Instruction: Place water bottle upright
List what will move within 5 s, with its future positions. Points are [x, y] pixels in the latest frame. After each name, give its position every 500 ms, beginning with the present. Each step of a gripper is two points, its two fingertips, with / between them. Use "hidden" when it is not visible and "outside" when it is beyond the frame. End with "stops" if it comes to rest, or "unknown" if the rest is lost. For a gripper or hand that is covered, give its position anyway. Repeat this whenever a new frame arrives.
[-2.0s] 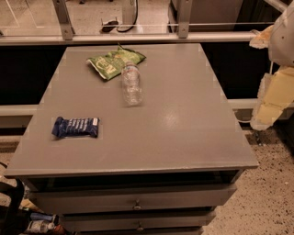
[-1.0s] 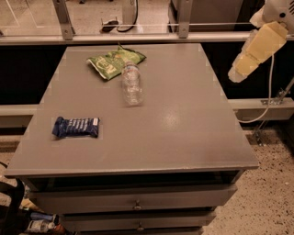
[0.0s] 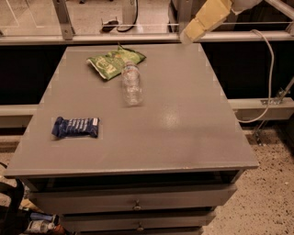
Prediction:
robot gripper with yellow fingers: [184, 40]/[220, 13] [174, 41]/[218, 16] [164, 41]/[217, 19] [152, 42]/[211, 24] [139, 46]/[198, 33] [131, 54]/[188, 42] [123, 59]/[180, 49] [117, 64]/[173, 55] [111, 68]/[165, 60] [113, 74]/[167, 66] [115, 77]/[169, 68]

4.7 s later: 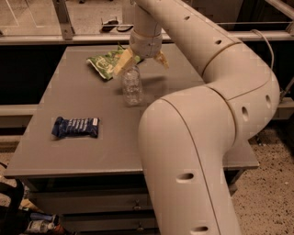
robot gripper with yellow fingers: [114, 76]/[168, 67] [114, 77]/[168, 68] [113, 78]/[166, 67] [111, 79]/[165, 66] [110, 77]/[166, 63] [110, 76]/[168, 64] [111, 74]/[170, 64] [107, 74]/[167, 65] [104, 79]/[164, 70] [118, 84]/[151, 78] [123, 87]/[147, 81]

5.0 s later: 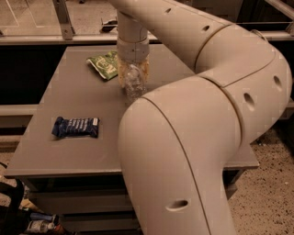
clear plastic water bottle: [135, 83] [135, 81] [135, 81] [136, 77] [141, 67] [144, 52] [144, 39] [143, 32] [142, 28] [143, 25] [147, 28]
robot gripper with yellow fingers: [123, 87]/[147, 81] [124, 86]/[145, 81] [124, 86]/[145, 81] [126, 83]/[147, 78] [130, 72]/[151, 67] [134, 58]/[152, 53] [133, 45]/[148, 42] [134, 40]/[147, 35] [134, 37]/[145, 31] [136, 36]/[145, 28] [142, 40]/[148, 31]

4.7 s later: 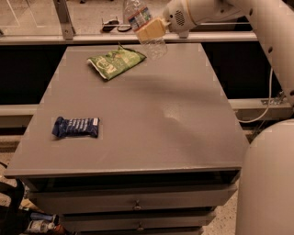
clear plastic water bottle: [144, 25] [149, 30] [150, 32] [148, 33] [144, 34] [141, 37] [139, 42] [139, 49] [142, 56] [144, 56] [145, 56]
robot gripper with yellow fingers: [138, 38]/[146, 29] [143, 42]/[150, 31] [144, 44]/[150, 33] [142, 45]/[148, 34] [139, 47]/[145, 36] [136, 50]/[142, 38] [135, 55]/[141, 44] [136, 61]/[141, 49] [138, 67]/[142, 54] [140, 67]/[145, 55] [141, 67]/[146, 56]

